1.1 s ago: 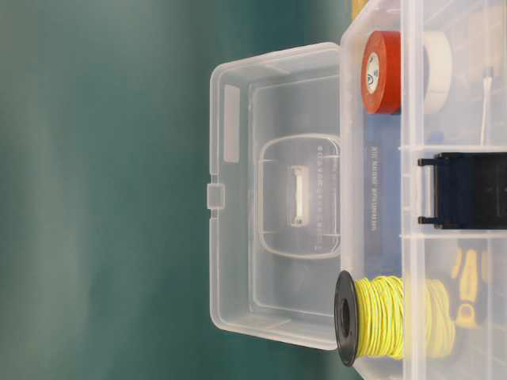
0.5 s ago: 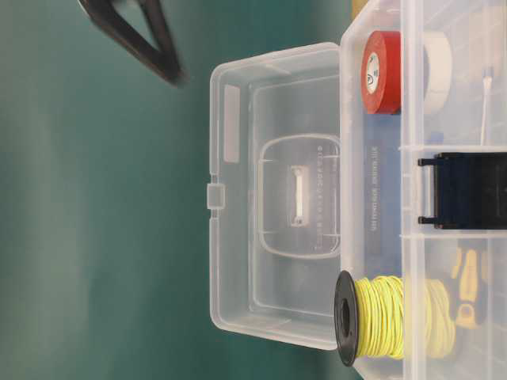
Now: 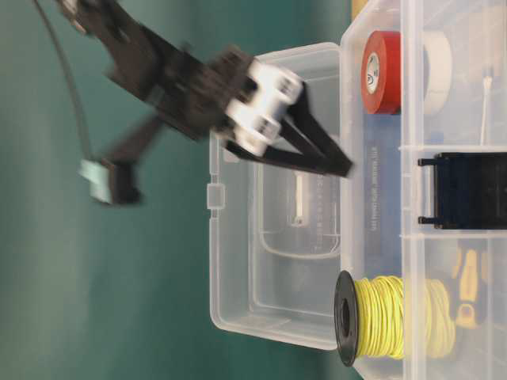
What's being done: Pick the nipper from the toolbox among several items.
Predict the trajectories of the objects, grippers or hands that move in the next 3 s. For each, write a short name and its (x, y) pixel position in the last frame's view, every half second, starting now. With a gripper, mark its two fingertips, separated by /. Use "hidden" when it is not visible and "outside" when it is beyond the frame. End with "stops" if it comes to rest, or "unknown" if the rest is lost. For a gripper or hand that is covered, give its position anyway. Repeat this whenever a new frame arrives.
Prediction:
blue-handled nipper: (444, 192) (444, 192) (425, 194) (337, 202) (290, 207) hidden hidden
black robot gripper: (350, 172)/(345, 169) (438, 181)/(427, 179) (430, 190)/(424, 188) (334, 186)/(329, 183) (286, 180)/(280, 177) outside outside

